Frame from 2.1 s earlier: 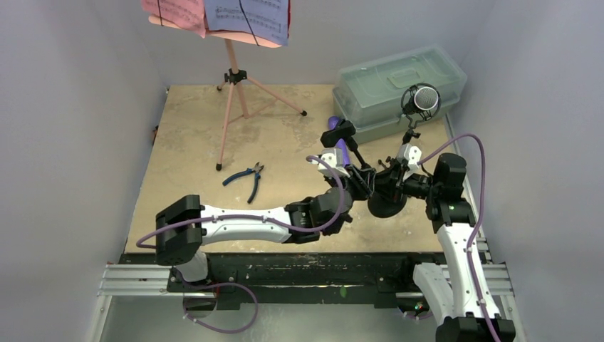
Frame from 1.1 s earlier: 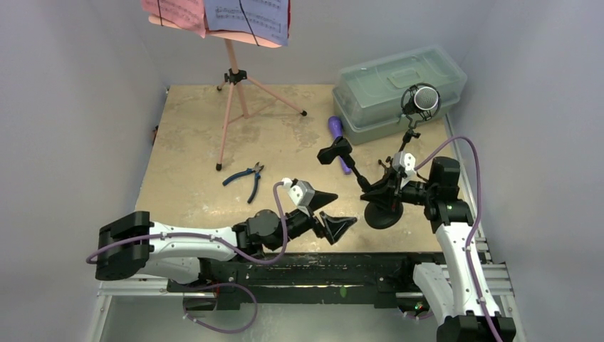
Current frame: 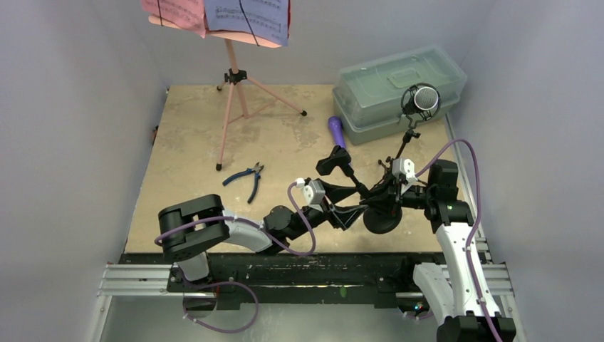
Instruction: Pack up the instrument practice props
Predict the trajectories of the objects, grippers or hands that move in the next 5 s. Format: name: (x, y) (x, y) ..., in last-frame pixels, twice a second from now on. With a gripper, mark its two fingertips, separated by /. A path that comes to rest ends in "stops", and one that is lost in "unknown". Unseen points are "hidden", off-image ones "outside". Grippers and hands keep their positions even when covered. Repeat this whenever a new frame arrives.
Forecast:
black round-base desk mic stand: (364, 194) (364, 193) (364, 192) (364, 190) (365, 185) (365, 185) (364, 189) (364, 190) (363, 191) (361, 193) (346, 192)
robot's left gripper: (359, 191)/(367, 205) (358, 185)/(367, 197) (365, 186)/(365, 187) (364, 176)/(367, 177) (355, 172)/(371, 171) (341, 187)/(362, 202) (350, 178)/(365, 196) (361, 179)/(372, 190) (366, 182)/(369, 185) (363, 184)/(367, 187) (348, 178)/(352, 182)
robot's right gripper: (360, 201)/(360, 198) (360, 202)/(360, 198) (360, 201)/(360, 198) (361, 194)/(362, 191) (362, 189)/(363, 186) (361, 193)/(362, 189) (360, 197)/(361, 194) (360, 198)/(361, 195) (360, 198)/(361, 195) (359, 206)/(362, 187) (358, 209)/(363, 184)

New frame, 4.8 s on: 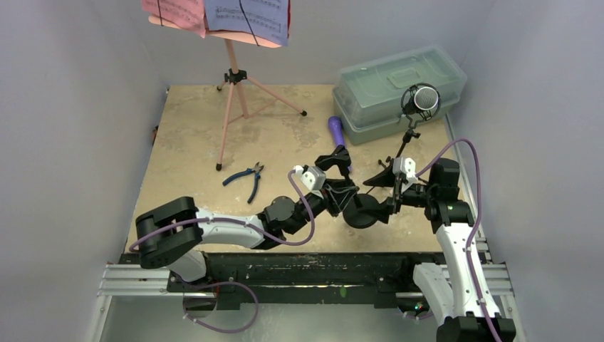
black round-base desk mic stand: (352, 192) (334, 192) (317, 193) (316, 193) (316, 193) (315, 196) (315, 196) (315, 196) (315, 196) (315, 195) (316, 188)
robot's left gripper: (354, 182)/(357, 185) (335, 178)/(339, 182) (317, 183)/(323, 187) (299, 186)/(317, 199) (307, 175)/(318, 185) (318, 165)/(329, 174) (289, 188)/(307, 206) (294, 186)/(312, 203) (309, 186)/(321, 199) (315, 185)/(323, 192) (318, 178)/(321, 181)

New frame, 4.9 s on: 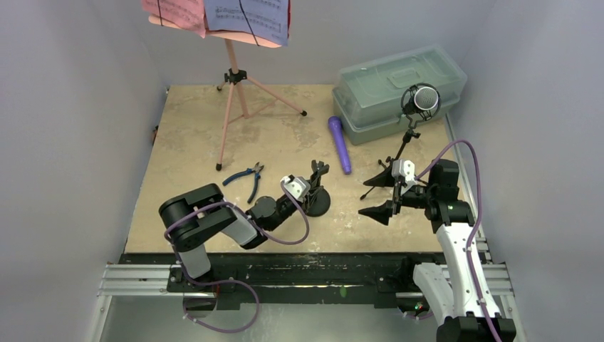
black round-base desk mic stand: (316, 192) (316, 160) (316, 128) stops
robot's left gripper: (319, 181)/(322, 184) (318, 133)/(322, 135) (317, 117)/(321, 119) (303, 123)/(323, 130) (297, 124)/(318, 134) (282, 140)/(302, 156) (282, 145)/(301, 162) (288, 150)/(306, 167) stops
robot's right gripper: (359, 211)/(363, 185) (359, 210)/(363, 184) (359, 209)/(364, 183) (360, 208)/(365, 182) (367, 201)/(377, 175) (380, 188)/(396, 163) (394, 165)/(417, 147) (396, 152)/(419, 147) (394, 139)/(417, 133) (391, 132)/(410, 126) (397, 130)/(405, 127)

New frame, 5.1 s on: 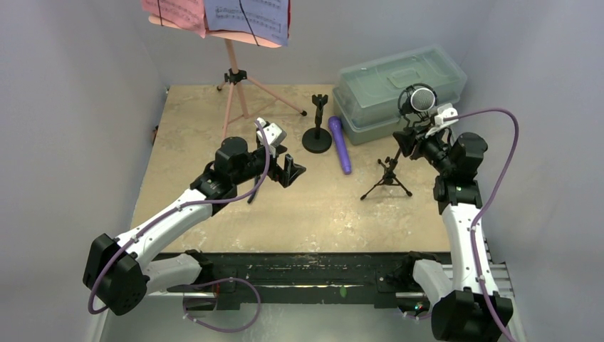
black microphone with silver mesh head: (419, 100) (396, 117) (373, 133) (367, 137) (361, 142) (361, 138) (361, 133) (357, 120) (347, 105) (340, 95) (340, 95)
black tripod mic stand with shock mount: (400, 148) (386, 158) (369, 176) (367, 179) (364, 182) (364, 180) (364, 178) (363, 169) (359, 154) (357, 145) (357, 145)
robot's left gripper: (288, 150)/(305, 167) (288, 151)/(305, 168) (291, 152)/(307, 171) (294, 153)/(308, 172) (293, 153)/(308, 173) (294, 155)/(307, 176) (315, 138)/(327, 170) (355, 120)/(365, 156) (343, 129)/(355, 161) (311, 148)/(325, 180) (283, 169)/(299, 196)
robot's right gripper: (394, 132)/(402, 129) (378, 151)/(383, 145) (367, 171)/(369, 163) (362, 174)/(363, 166) (361, 185)/(367, 159) (361, 197)/(367, 170) (363, 190)/(368, 171) (367, 182)/(372, 167) (360, 185)/(366, 168) (360, 167)/(375, 149) (353, 125)/(369, 116)

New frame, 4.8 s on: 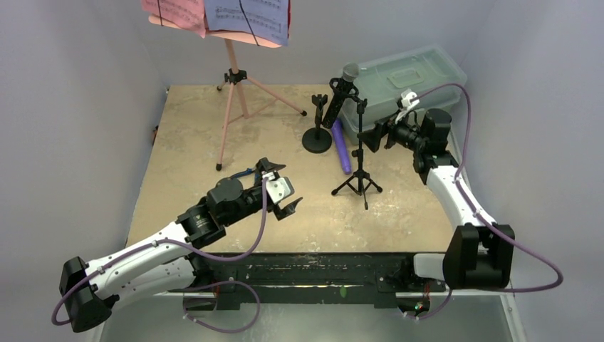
black microphone with silver mesh head: (340, 95) (340, 95) (341, 94) (340, 95) (329, 133) (325, 157) (325, 164) (326, 164) (330, 162) (339, 149) (358, 123)
black tripod mic stand with shock mount: (357, 145) (357, 145) (359, 144) (359, 144) (357, 165) (357, 179) (358, 183) (358, 183) (357, 180) (357, 176) (356, 171)
robot's left gripper: (286, 167)/(302, 196) (280, 171)/(296, 199) (280, 171)/(296, 199) (281, 172)/(296, 200) (292, 164)/(309, 194) (324, 120)/(340, 155) (334, 129)/(347, 163) (342, 141)/(349, 158) (345, 139)/(352, 155) (364, 118)/(370, 135) (385, 94)/(391, 113)
robot's right gripper: (357, 134)/(373, 123) (354, 121)/(363, 118) (353, 120)/(354, 120) (357, 120)/(358, 119) (351, 163)/(352, 162) (351, 173)/(351, 171) (351, 173)/(351, 172) (351, 173)/(351, 171) (352, 171)/(352, 170) (353, 168)/(353, 167) (353, 164)/(354, 163)

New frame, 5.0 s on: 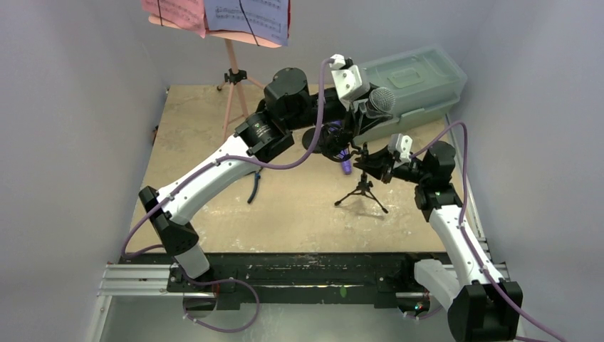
black microphone with silver mesh head: (360, 120) (357, 102) (319, 91) (272, 148) (302, 180) (316, 172) (329, 165) (334, 166) (340, 168) stops
black tripod mic stand with shock mount: (356, 170) (359, 166) (360, 169) (368, 165) stops
robot's left gripper: (386, 93)/(392, 112) (379, 71)/(388, 92) (327, 55)/(341, 78) (273, 116)/(286, 130) (301, 149)/(313, 155) (306, 143)/(316, 142) (319, 140)/(329, 136) (323, 142)/(333, 137) (321, 144)/(337, 136) (320, 145)/(337, 139) (319, 160)/(334, 164)
robot's right gripper: (353, 164)/(354, 162) (355, 159)/(355, 157) (355, 161)/(355, 160) (365, 157)/(365, 155) (367, 156)/(368, 154) (368, 155)/(368, 154) (368, 155)/(369, 154) (368, 157)/(368, 156) stops

